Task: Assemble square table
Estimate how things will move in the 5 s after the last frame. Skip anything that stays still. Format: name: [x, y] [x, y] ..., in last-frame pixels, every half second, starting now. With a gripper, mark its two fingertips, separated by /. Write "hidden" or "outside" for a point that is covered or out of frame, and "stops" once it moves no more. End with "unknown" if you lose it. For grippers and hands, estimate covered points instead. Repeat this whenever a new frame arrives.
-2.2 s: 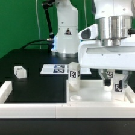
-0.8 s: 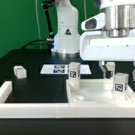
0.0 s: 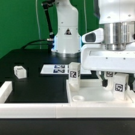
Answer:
white table leg: [109, 76] [109, 76] [110, 76] [112, 76] stops
white table leg: [121, 87] [119, 87] [120, 88] [122, 88] [123, 88] [123, 88] [122, 88] [121, 88] [120, 88] [118, 88] [118, 88]
gripper: [107, 86]/[132, 89] [113, 87]/[124, 89] [116, 86]/[122, 89] [123, 87]/[121, 90] [125, 84]/[134, 89] [115, 84]/outside [117, 85]/[134, 88] [120, 85]/[127, 88] [124, 86]/[123, 89] [121, 85]/[118, 90] [110, 65]/[108, 70]

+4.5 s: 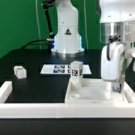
gripper: [121, 85]/[118, 90] [110, 65]/[108, 70] [107, 62]/[105, 67] [85, 57]/[86, 60] [66, 56]/[75, 57] [48, 58]/[62, 59] [27, 61]/[45, 62] [20, 65]/[39, 64] [19, 70]/[36, 66] [12, 74]/[30, 72] [17, 75]/[34, 73]

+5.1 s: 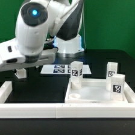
white table leg: [20, 72] [20, 72] [20, 72] [19, 72] [19, 71] [24, 62] [29, 51] [27, 48] [28, 45] [42, 48] [50, 53]
gripper: [16, 73]/[33, 70] [15, 70]/[32, 67] [9, 74]/[25, 71] [14, 74]/[21, 72] [14, 74]/[21, 72] [22, 57]/[30, 55] [24, 52]/[32, 51] [22, 42]/[32, 42] [20, 45]/[30, 44] [47, 48]/[58, 49] [38, 46]/[49, 48]

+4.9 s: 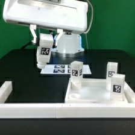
white square tabletop: [97, 93] [97, 93] [97, 93] [97, 93] [97, 93] [97, 93] [97, 93] [96, 92] [95, 92] [93, 92] [93, 92]
white table leg: [118, 88] [118, 88] [118, 88] [118, 88] [118, 88] [118, 88] [118, 88] [117, 88] [115, 88] [114, 88] [113, 88]
white table leg: [45, 50] [69, 61] [89, 62] [84, 67] [78, 72] [72, 77] [72, 78] [72, 79] [74, 82] [73, 83] [73, 84]
gripper: [38, 46]/[50, 47] [53, 57]/[64, 58] [83, 59]/[95, 59] [73, 56]/[85, 56] [68, 64]/[80, 64] [67, 72]/[78, 74] [66, 72]/[77, 74] [71, 75]/[82, 76] [69, 77]/[80, 78] [68, 79]/[79, 81] [62, 78]/[85, 82]

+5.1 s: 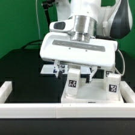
white square tabletop: [93, 92] [93, 92] [93, 92] [93, 92] [93, 92] [95, 91] [98, 93] [99, 93] [100, 93] stops
white table leg: [74, 75] [74, 75] [74, 75] [74, 75] [74, 75] [74, 75] [75, 76] [76, 76] [77, 76] stops
white table leg: [109, 76] [109, 76] [109, 76] [109, 76] [109, 76] [109, 75] [110, 76] [111, 76] [112, 76] stops
white table leg: [113, 88] [113, 88] [113, 88] [113, 88] [113, 88] [115, 87] [119, 88] [121, 88] [122, 88] [123, 88] [123, 88]
white table leg: [73, 84] [71, 83] [69, 82] [69, 82] [69, 82] [70, 83] [73, 84] [76, 85] [78, 85] [80, 85] [80, 86]
gripper: [61, 78]/[86, 82] [55, 72]/[80, 74] [62, 74]/[87, 71] [52, 73]/[77, 70] [60, 78]/[83, 75] [66, 77]/[77, 76] [70, 78]/[78, 78] [84, 80]/[86, 82] [77, 80]/[91, 82] [66, 80]/[89, 80] [71, 81]/[91, 80]

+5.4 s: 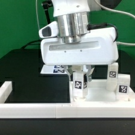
gripper: [75, 81]/[85, 82] [75, 82]/[79, 85] [75, 82]/[87, 85] [70, 83]/[92, 83] [73, 83]/[93, 81] [74, 84]/[85, 84] [78, 82]/[82, 85] [76, 83]/[94, 84] [69, 85]/[95, 83] [67, 85]/[87, 83] [72, 84]/[83, 85]

